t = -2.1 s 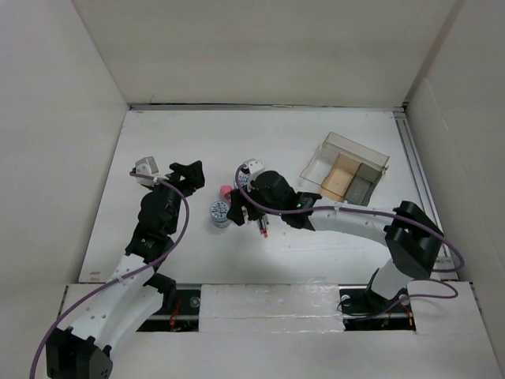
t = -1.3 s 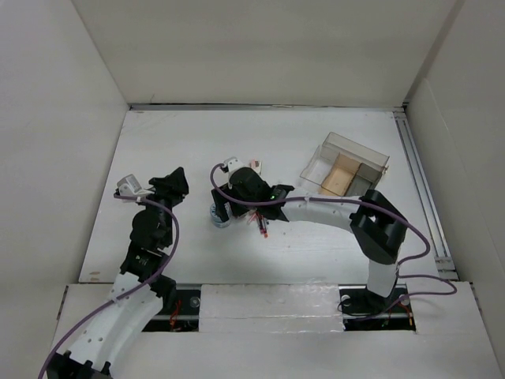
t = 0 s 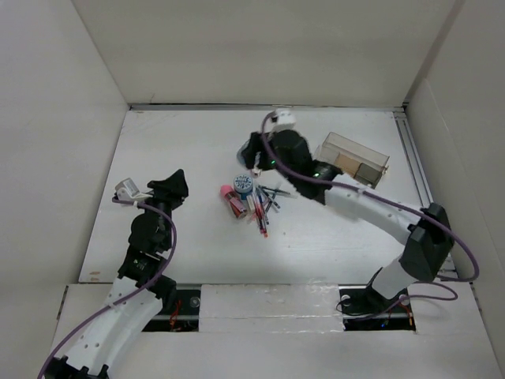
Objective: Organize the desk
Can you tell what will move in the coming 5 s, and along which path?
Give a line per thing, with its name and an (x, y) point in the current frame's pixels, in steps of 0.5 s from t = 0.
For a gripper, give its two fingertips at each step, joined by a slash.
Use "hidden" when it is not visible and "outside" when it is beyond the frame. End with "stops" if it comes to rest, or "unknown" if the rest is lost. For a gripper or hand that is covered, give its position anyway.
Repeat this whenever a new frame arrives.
blue round tub: (247, 155) (318, 152) (322, 160) (322, 160) (324, 159) (324, 159) (324, 159) hidden hidden (324, 159) (324, 159)
blue round tub: (243, 186) (243, 186) (243, 186) (243, 186) (243, 186) (243, 186) (264, 161) (315, 163) (316, 172) hidden (314, 174)
robot's left gripper: (169, 178)/(180, 170) (192, 175)/(203, 169) (200, 176)/(211, 171) (192, 174)/(203, 169) stops
robot's right gripper: (243, 153)/(262, 150) (313, 144)/(330, 150) (318, 148)/(338, 155) (278, 154)/(280, 154) (228, 183)/(250, 177) (232, 182)/(248, 177) (255, 151)/(273, 152) (313, 151)/(330, 157) (311, 159)/(332, 166) (268, 178)/(268, 178) (251, 205)/(258, 204)

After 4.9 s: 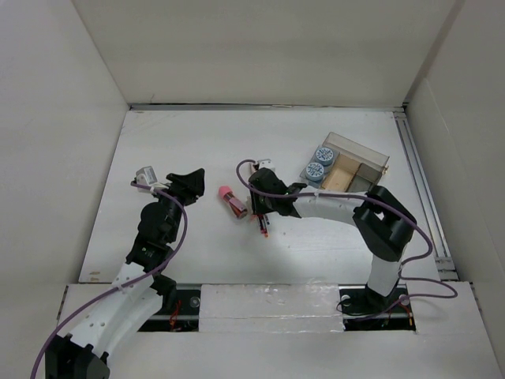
small white eraser: (251, 203) hidden hidden hidden hidden hidden hidden hidden (339, 177) (339, 177) hidden
blue-capped ballpoint pen: (263, 206) (263, 206) (263, 206) (264, 206) (270, 209) stops
robot's right gripper: (253, 207)/(261, 205) (248, 203)/(253, 202) (246, 201)/(252, 200) (248, 201)/(255, 200) (245, 202)/(256, 200) (255, 184)/(258, 183) (346, 160)/(348, 162) (350, 166)/(352, 168) (339, 161)/(341, 162) (268, 145)/(286, 148) (249, 173)/(266, 172)

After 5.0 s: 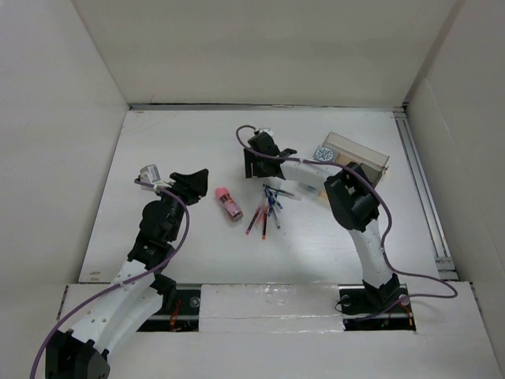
pink-capped tube: (229, 204) (234, 201) (237, 199) (233, 202) (228, 204) (233, 202) (230, 201) (310, 154) (360, 187) (362, 190) (362, 191)
robot's left gripper: (193, 174)/(205, 169) (193, 174)/(205, 169) (197, 175)/(208, 170) (196, 174)/(207, 169) (193, 175)/(205, 169) (182, 176)/(192, 168) (183, 178)/(193, 169) (188, 177)/(199, 170) (193, 179)/(204, 172) stops
robot's right gripper: (249, 173)/(266, 172) (255, 170)/(263, 170) (327, 161)/(335, 165) (332, 178)/(341, 186) (287, 171)/(287, 171) (225, 204)/(242, 200) (226, 206)/(238, 203) (301, 156)/(312, 162) (361, 181)/(371, 191) (359, 181)/(369, 190) (353, 177)/(353, 177)

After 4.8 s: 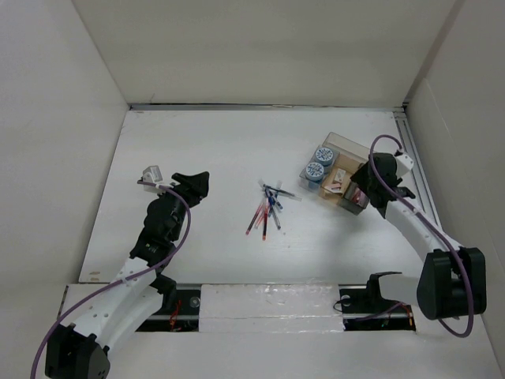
orange-tipped pen: (264, 220) (264, 220) (271, 217) (248, 224) (211, 235) (197, 239) stops
red pen: (255, 216) (255, 216) (255, 216) (246, 219) (232, 222) (226, 223) stops
blue-capped ballpoint pen: (272, 210) (272, 210) hidden hidden (245, 201) stops
teal gel pen: (275, 199) (275, 199) hidden hidden (275, 199) (275, 199) (275, 199) (276, 199) (277, 198) (282, 199) (288, 199)
dark gel pen: (282, 192) (282, 192) hidden hidden hidden hidden (286, 193) (286, 195) (288, 199) (287, 197) (295, 179)
robot's right gripper: (358, 175)/(371, 187) (293, 191)/(297, 192) (267, 204)/(275, 203) (268, 204)/(273, 204) (272, 204)/(272, 204) (251, 211)/(258, 209) (265, 176)/(275, 175) (276, 183)/(284, 182) (278, 191)/(286, 190) (282, 191)/(284, 191) (287, 174)/(288, 174)

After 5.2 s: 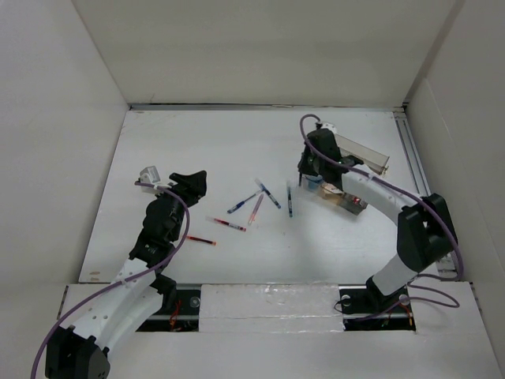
teal gel pen: (290, 199) (290, 199) (290, 199) (290, 199) (290, 199) (290, 199) (290, 199) (290, 199) (288, 197) (315, 151) (350, 150)
dark gel pen: (302, 167) (360, 157) (372, 141) hidden hidden hidden (352, 159) (352, 159) (352, 159) hidden hidden
robot's right gripper: (301, 165)/(303, 165) (369, 150)/(369, 152) (389, 135)/(389, 136) (379, 133)/(380, 135) (376, 143)/(377, 145) (370, 138)/(374, 144) (283, 155)/(286, 156) (289, 191)/(295, 192) (289, 197)/(289, 197) (298, 152)/(298, 152) (364, 141)/(364, 141)

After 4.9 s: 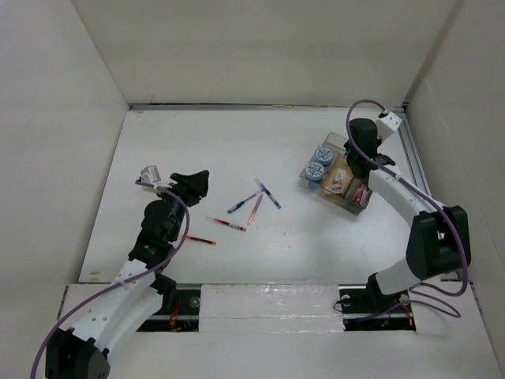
blue gel pen: (268, 193) (268, 193) (268, 193) (268, 193) (268, 193) (268, 193) (268, 193) (268, 193) (268, 193) (268, 193) (273, 184)
teal gel pen: (350, 150) hidden (369, 136) (372, 141) (373, 146) (370, 151) (363, 160) stops
robot's right gripper: (358, 140)/(358, 140) (369, 135)/(369, 135) (373, 134)/(373, 134) (373, 146)/(373, 146) (375, 145)/(375, 145) (368, 150)/(373, 151) (357, 137)/(357, 137) (271, 171)/(275, 170) (269, 199)/(277, 197) (265, 194)/(272, 192) (270, 194)/(271, 194)

